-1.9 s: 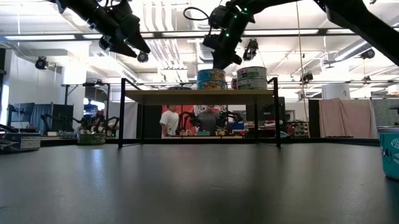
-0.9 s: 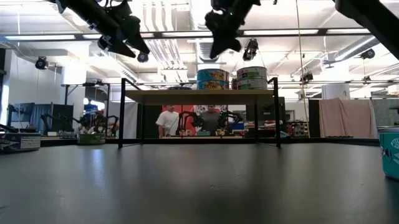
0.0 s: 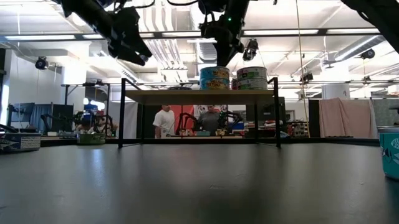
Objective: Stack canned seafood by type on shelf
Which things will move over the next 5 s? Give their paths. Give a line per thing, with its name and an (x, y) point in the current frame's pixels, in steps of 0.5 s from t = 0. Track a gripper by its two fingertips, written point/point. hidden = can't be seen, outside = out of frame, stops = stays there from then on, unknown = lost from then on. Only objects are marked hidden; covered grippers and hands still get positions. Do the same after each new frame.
left gripper: (144, 65)/(152, 56) (146, 54)/(152, 43) (142, 41)/(148, 27) outside outside (153, 21)/(165, 11) (172, 41)/(177, 37) (181, 70)/(183, 68) (182, 88)/(185, 87) (186, 83)/(189, 82) (174, 88)/(176, 86)
right gripper: (219, 70)/(221, 71) (212, 54)/(214, 54) (200, 58)/(202, 58) (190, 61)/(193, 61) (181, 64)/(183, 64) (209, 25)/(211, 26) (238, 11)/(241, 12) (257, 9)/(260, 11) (274, 6)/(276, 8) (272, 6)/(275, 7) (272, 13)/(275, 15)

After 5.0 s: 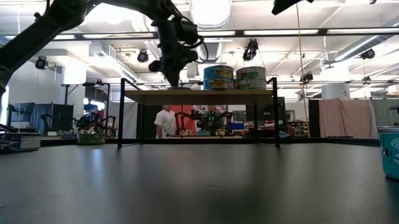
dark blue tuna can: (180, 92) (184, 92) (189, 92) stops
left gripper: (174, 88)/(176, 86) (181, 87)/(184, 86) (188, 86)/(191, 85) outside outside outside outside outside outside outside outside

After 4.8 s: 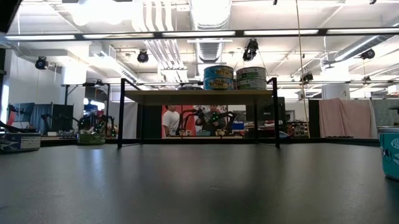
dark blue albacore tuna can: (19, 142) (19, 142) (19, 142) (19, 142) (19, 142) (19, 142) (56, 143) (103, 144) (158, 144) (163, 144) (180, 144)
left gripper: outside outside outside outside outside (22, 124)/(25, 122) (67, 130)/(71, 128) (116, 134)/(120, 133) (128, 104)/(132, 102) (116, 135)/(120, 132) (152, 124)/(156, 121)
right gripper: outside outside outside outside outside (339, 6)/(344, 7) (327, 9)/(332, 11) (312, 13)/(317, 15) (301, 10)/(306, 12) (295, 14)/(300, 16) (291, 19)/(296, 22)

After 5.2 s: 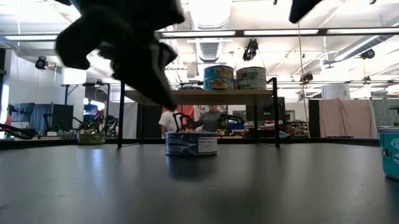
dark blue albacore tuna can: (191, 144) (191, 144) (202, 144) (209, 144) stops
left gripper: (171, 110)/(176, 107) (163, 141)/(166, 138) (144, 155)/(149, 152) (134, 157)/(142, 148) (135, 157)/(156, 142) (157, 154)/(178, 136) (139, 128)/(160, 121) (92, 105)/(119, 109) (3, 108)/(53, 115) (20, 75)/(81, 91) (49, 74)/(106, 93)
right gripper: (289, 21)/(294, 23) (288, 33)/(294, 35) (308, 38)/(315, 41) (313, 57)/(321, 59) (302, 74)/(319, 79) (274, 69)/(289, 74) (261, 54)/(275, 64) (254, 44)/(267, 58) (253, 49)/(267, 60) (266, 47)/(274, 54) (259, 66)/(267, 69)

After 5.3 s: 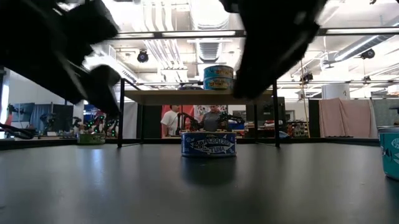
dark blue albacore tuna can: (209, 144) (210, 144) (215, 145) (223, 138) (209, 89) (178, 34) (174, 41) (179, 59) (187, 71) (188, 77) (189, 79)
left gripper: (79, 103)/(118, 116) (163, 147)/(177, 138) (208, 158)/(212, 143) (224, 149)/(220, 136) (210, 93)/(201, 96) (178, 27)/(178, 49) (173, 36)/(174, 51) (176, 58)/(175, 64) (184, 70)/(176, 78) (184, 77)/(175, 82) (186, 79)/(177, 84)
right gripper: (236, 96)/(249, 98) (264, 122)/(268, 124) (249, 143)/(253, 145) (238, 139)/(243, 142) (229, 80)/(233, 82) outside outside (197, 21)/(201, 26) (184, 33)/(190, 37) (184, 57)/(190, 61) (186, 64)/(191, 66)

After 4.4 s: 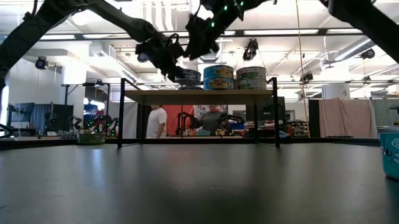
left gripper: (184, 77)/(175, 82) (186, 79)/(176, 84) (187, 81)/(177, 85) (188, 80)/(177, 84) (183, 72)/(169, 74) (178, 63)/(161, 64) (168, 34)/(162, 44) (158, 8)/(159, 24) (149, 0)/(149, 13) (127, 18)/(133, 21) (98, 59)/(112, 51)
right gripper: (184, 56)/(190, 60) (185, 62)/(191, 65) (187, 69)/(192, 71) (187, 73)/(192, 74) (186, 66)/(190, 67) (185, 59)/(188, 61) (208, 59)/(211, 60) (221, 66)/(224, 67) (216, 71)/(220, 72) (204, 54)/(208, 56) (190, 22)/(193, 24)

